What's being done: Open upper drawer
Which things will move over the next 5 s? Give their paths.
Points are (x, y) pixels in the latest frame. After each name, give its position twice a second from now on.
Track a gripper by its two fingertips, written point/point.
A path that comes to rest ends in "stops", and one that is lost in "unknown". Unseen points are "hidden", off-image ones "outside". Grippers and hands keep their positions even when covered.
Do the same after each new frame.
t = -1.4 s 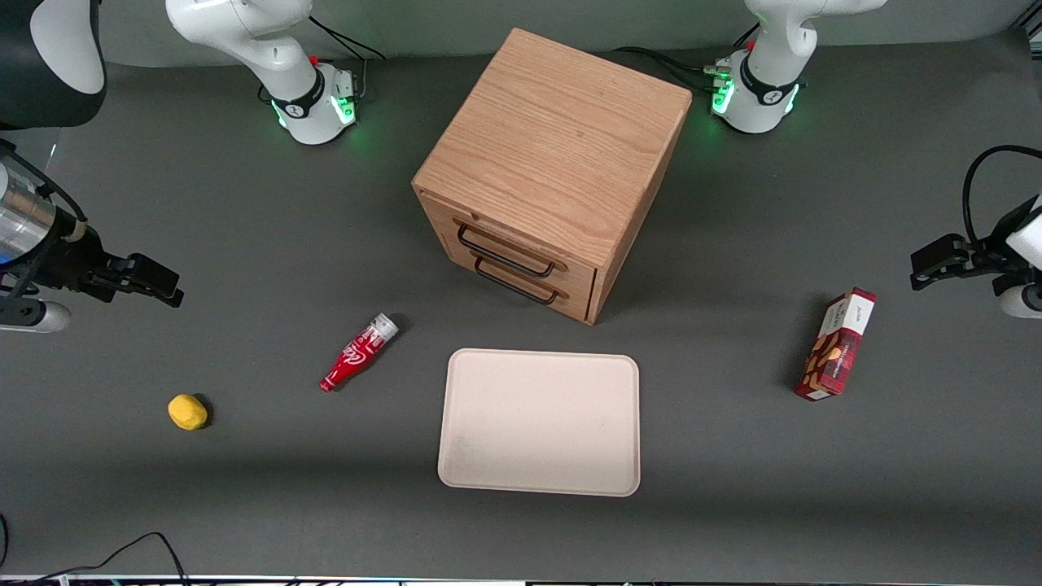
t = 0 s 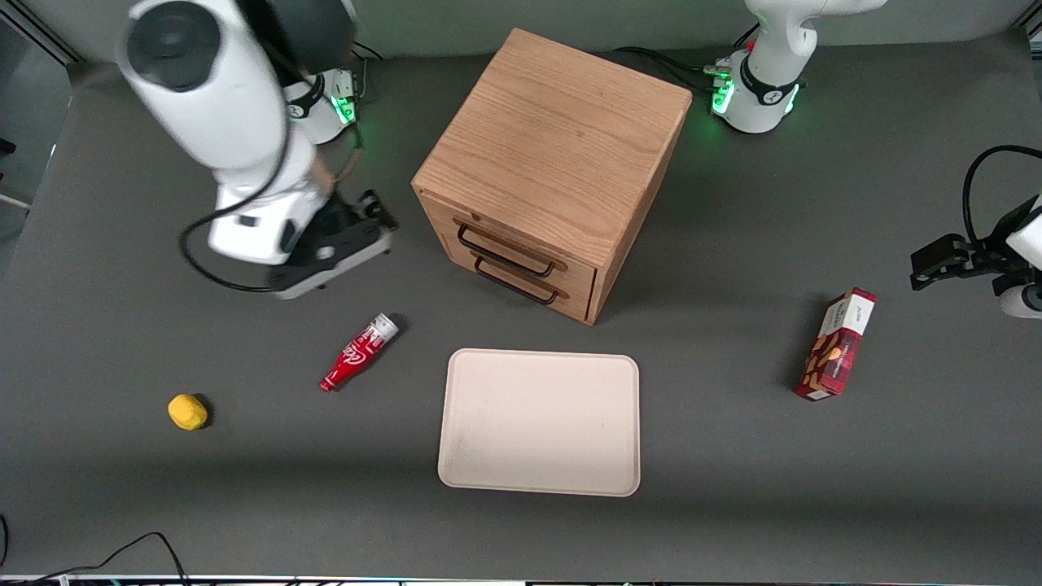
wooden upper drawer with black handle: (541, 189) (541, 189) (541, 189) (541, 189) (541, 189) (541, 189) (522, 224) (503, 257) (484, 290) (476, 303) (486, 295)
gripper: (323, 282)/(382, 251) (423, 281)/(466, 240) (459, 294)/(491, 247) (477, 296)/(504, 249) (480, 301)/(505, 255) (478, 305)/(501, 259) (445, 340)/(471, 293) (409, 387)/(442, 341) (383, 414)/(420, 369) (373, 424)/(412, 380) (391, 413)/(431, 372)

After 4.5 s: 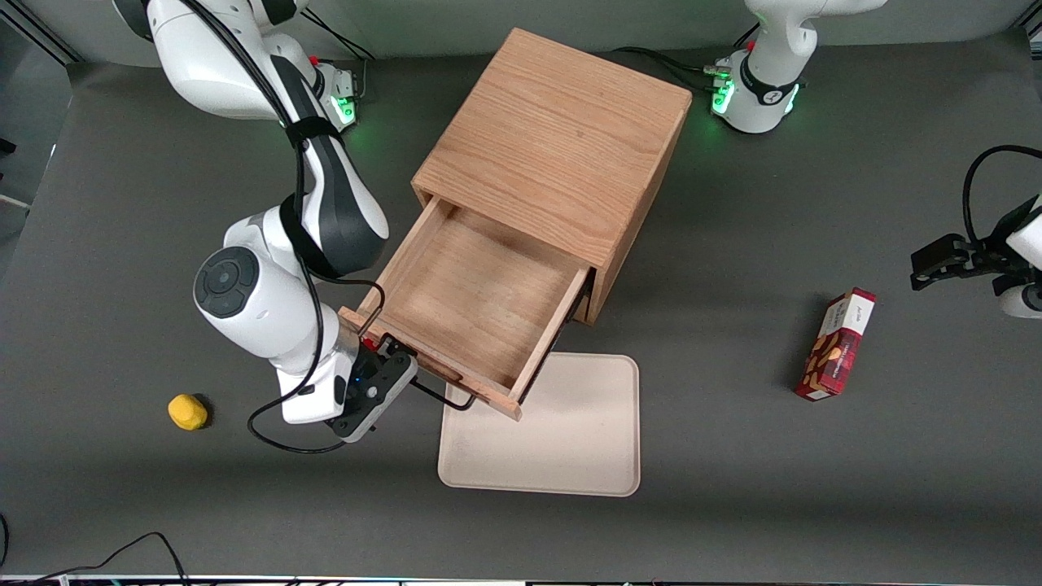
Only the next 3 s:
gripper: (373, 424)/(412, 379) (392, 412)/(432, 371) (406, 398)/(450, 361) (378, 378)/(427, 347) (248, 367)/(303, 346) (180, 337)/(239, 342) (164, 327)/(217, 342)

